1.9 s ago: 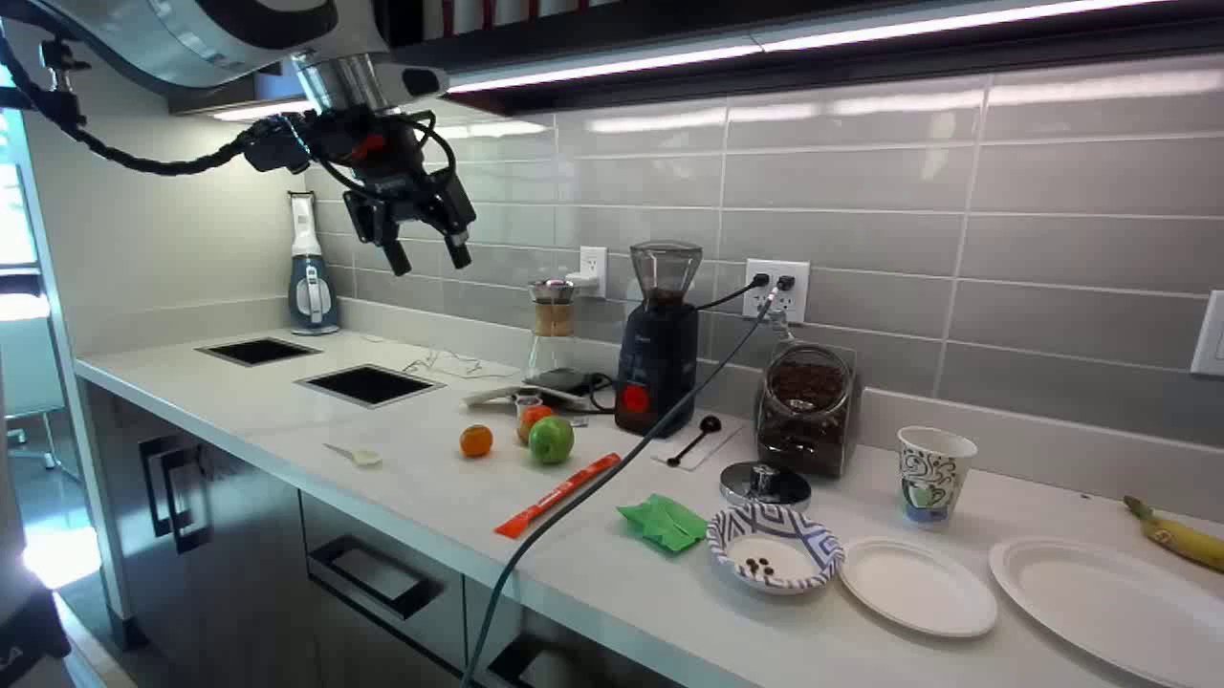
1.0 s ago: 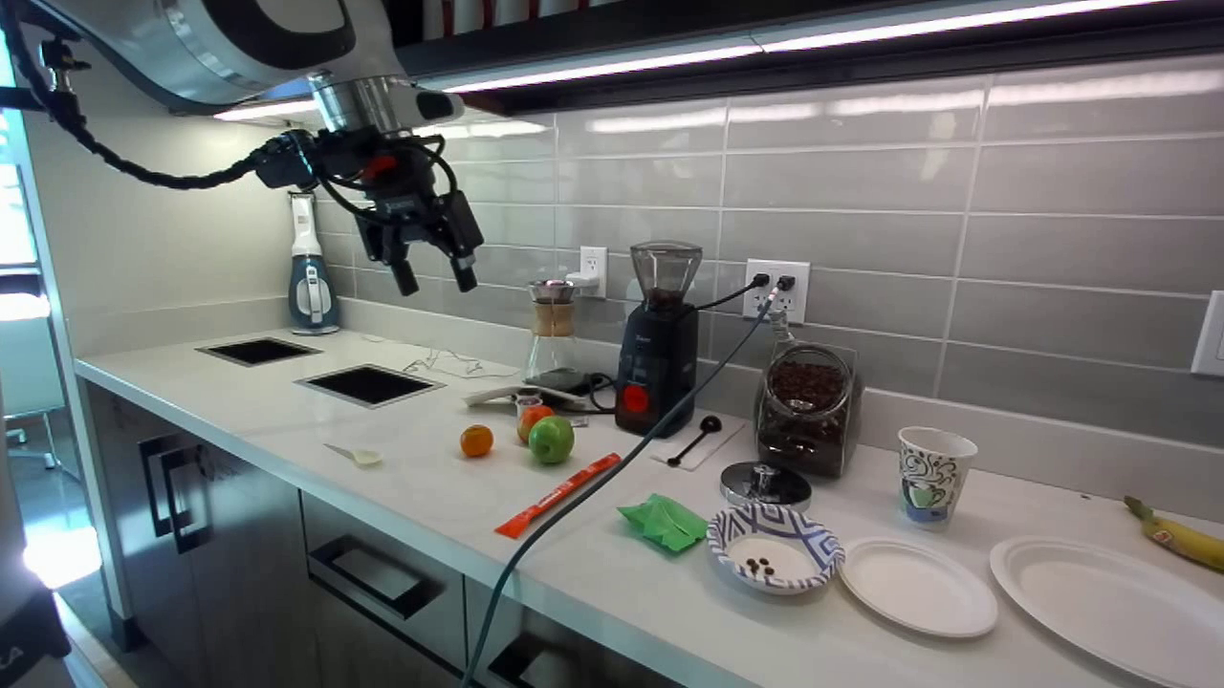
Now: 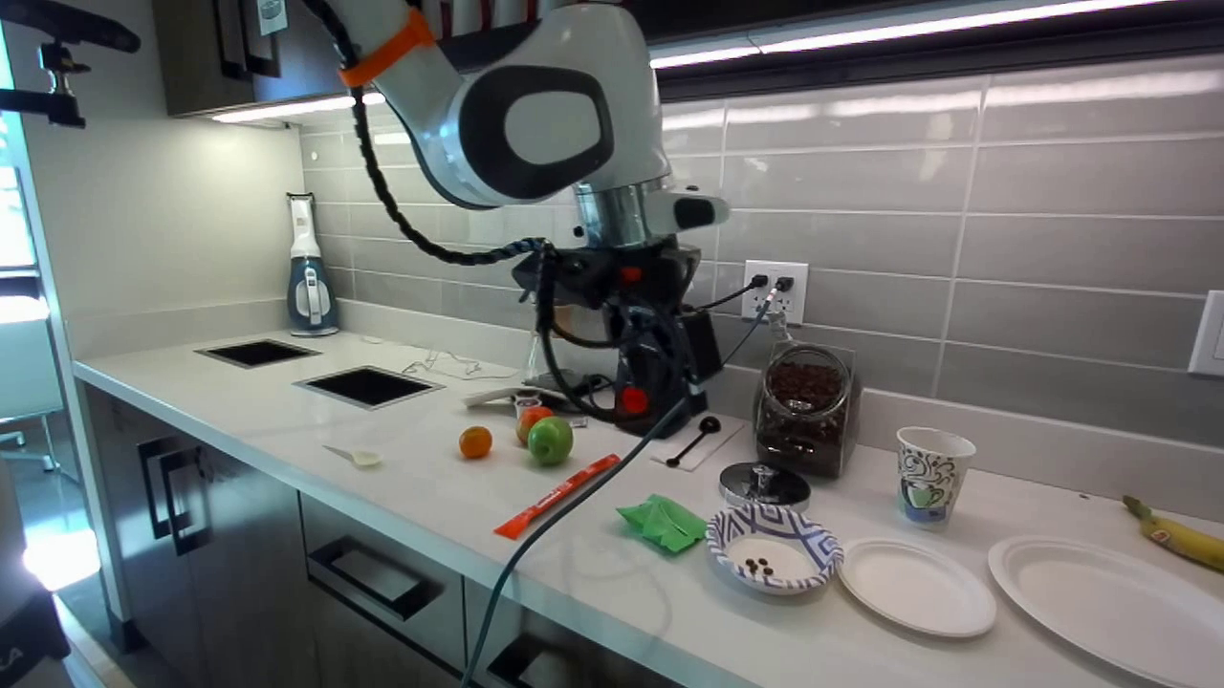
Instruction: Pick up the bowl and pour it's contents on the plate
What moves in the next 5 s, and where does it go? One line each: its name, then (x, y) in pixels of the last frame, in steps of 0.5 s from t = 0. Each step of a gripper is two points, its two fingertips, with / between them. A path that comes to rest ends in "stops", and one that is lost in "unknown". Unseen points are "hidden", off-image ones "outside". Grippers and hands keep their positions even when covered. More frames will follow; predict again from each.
blue and white patterned paper bowl: (775, 548) (775, 548) (775, 548) (775, 548) (775, 548) (775, 548) (775, 548) (775, 548) (777, 539) (780, 528) (780, 524)
loose dark coffee beans: (757, 570) (757, 570) (757, 570) (757, 570) (757, 570) (757, 570) (757, 570) (757, 570) (757, 557) (758, 543) (759, 541)
gripper: (695, 410)/(643, 386) (770, 446)/(713, 416) (768, 441)/(711, 411) (791, 448)/(727, 423) (844, 495)/(765, 469) (875, 542)/(795, 506) (875, 560)/(799, 522) (873, 570)/(805, 536) (845, 563)/(822, 552) (830, 549)/(827, 547) (832, 542)/(829, 540)

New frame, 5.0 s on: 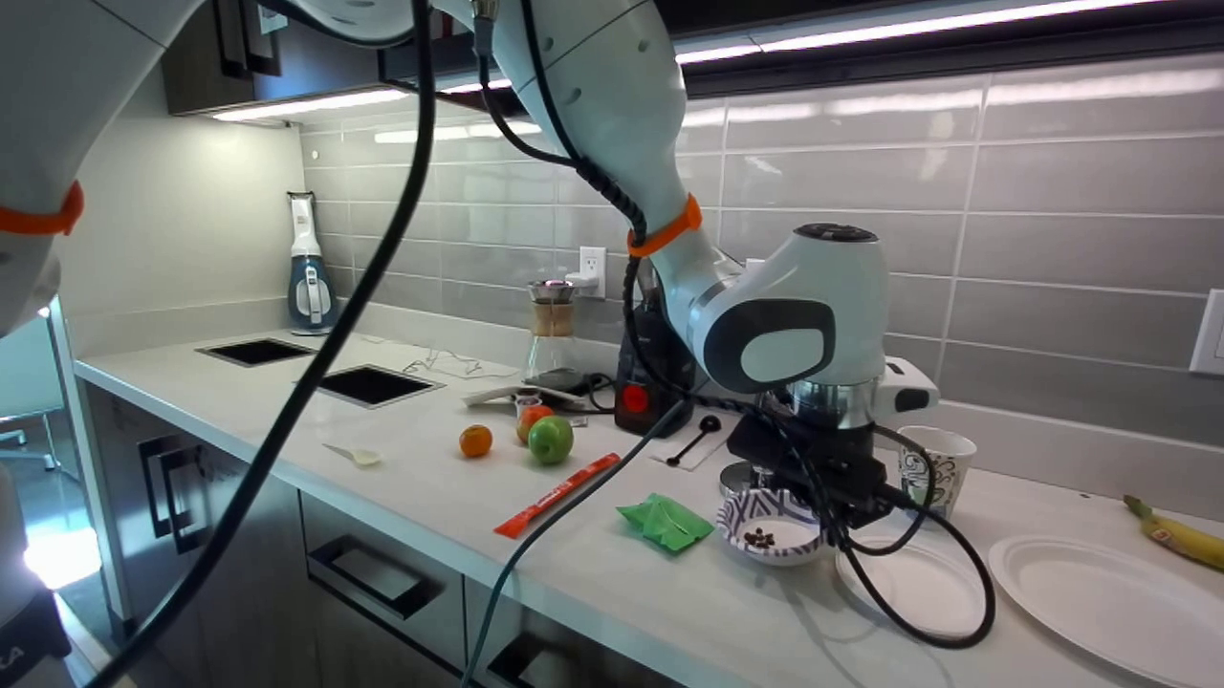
blue and white patterned paper bowl: (780, 524) (807, 490) (834, 470) (894, 478) (931, 503) (941, 495) (950, 488) (958, 479) (959, 473) (968, 466) (971, 459)
gripper: (832, 542)/(829, 540) (860, 497)/(857, 496) (894, 470)/(891, 469) (950, 467)/(946, 466) (992, 480)/(987, 480) (990, 470)/(987, 470) (998, 462)/(994, 463) (998, 444)/(995, 445) (995, 433)/(992, 434) (995, 426)/(992, 427) (991, 412)/(988, 413)

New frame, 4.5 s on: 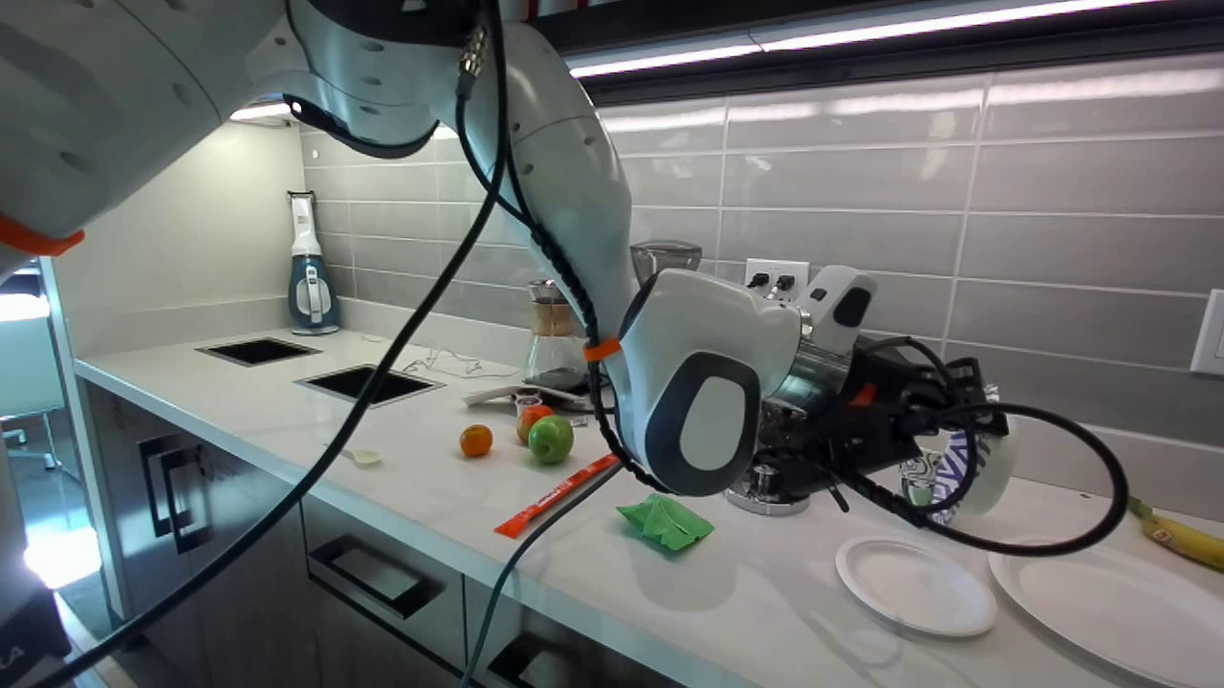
blue and white patterned paper bowl: (968, 466) (971, 460) (973, 453) (975, 447) (972, 440) (970, 432) (972, 428) (975, 424) (979, 421) (992, 429) (1020, 450)
gripper: (995, 426)/(992, 427) (991, 413)/(988, 414) (992, 408)/(990, 409) (986, 409)/(984, 410) (980, 395)/(978, 397) (973, 385)/(971, 387) (974, 385)/(972, 387) (974, 385)/(972, 387) (978, 370)/(976, 372) (974, 352)/(972, 355) (1035, 402)/(1032, 405)

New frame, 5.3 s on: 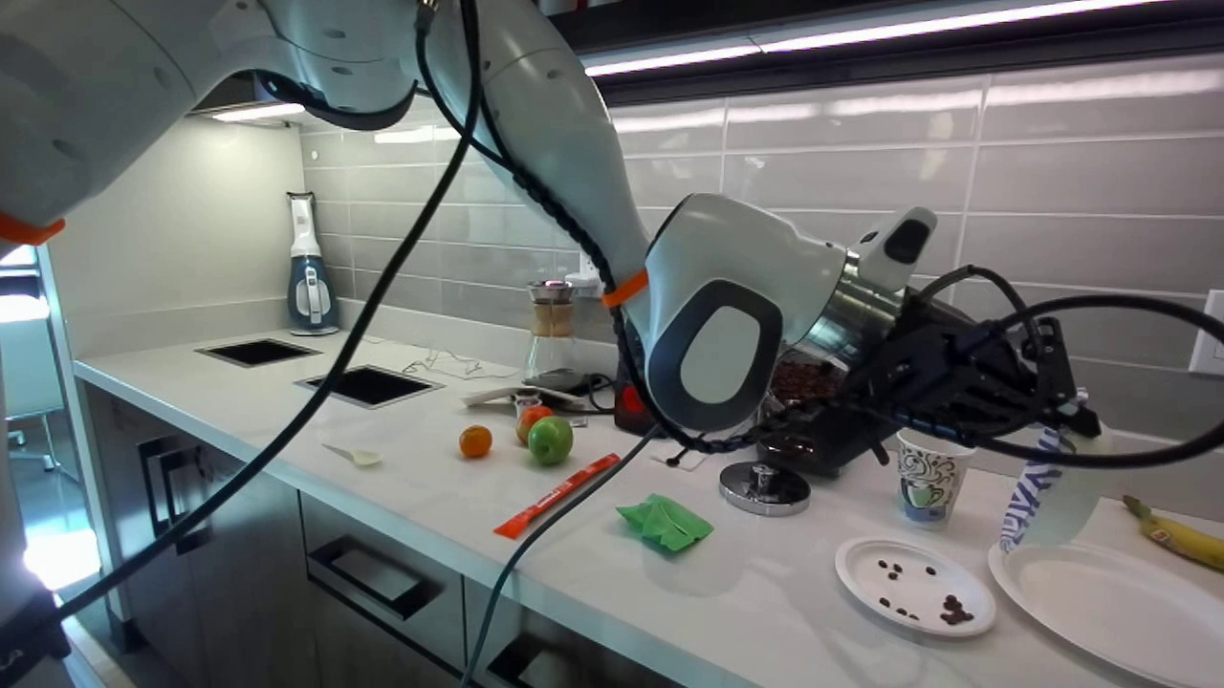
blue and white patterned paper bowl: (1054, 482) (1032, 501) (976, 501) (917, 499) (861, 497) (821, 499) (780, 501) (761, 503) (761, 511) (763, 521) (755, 539)
gripper: (1085, 427)/(1081, 429) (1077, 458)/(1072, 459) (1035, 483)/(1030, 484) (977, 485)/(973, 485) (916, 484)/(913, 483) (866, 505)/(863, 504) (839, 510)/(836, 508) (811, 518)/(808, 516) (811, 535)/(808, 533) (810, 543)/(807, 541) (810, 558)/(795, 543)

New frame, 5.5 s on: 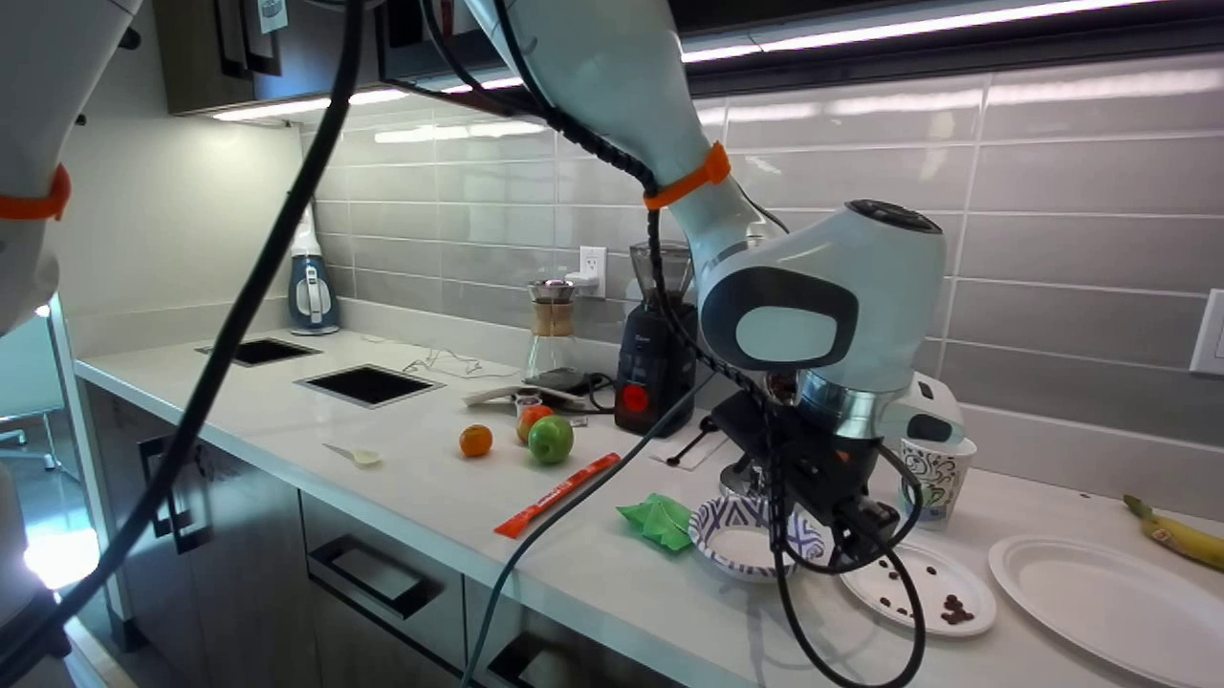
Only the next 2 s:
gripper: (832, 569)/(783, 522) (869, 538)/(798, 487) (857, 459)/(775, 428) (830, 394)/(745, 382) (809, 372)/(724, 365)

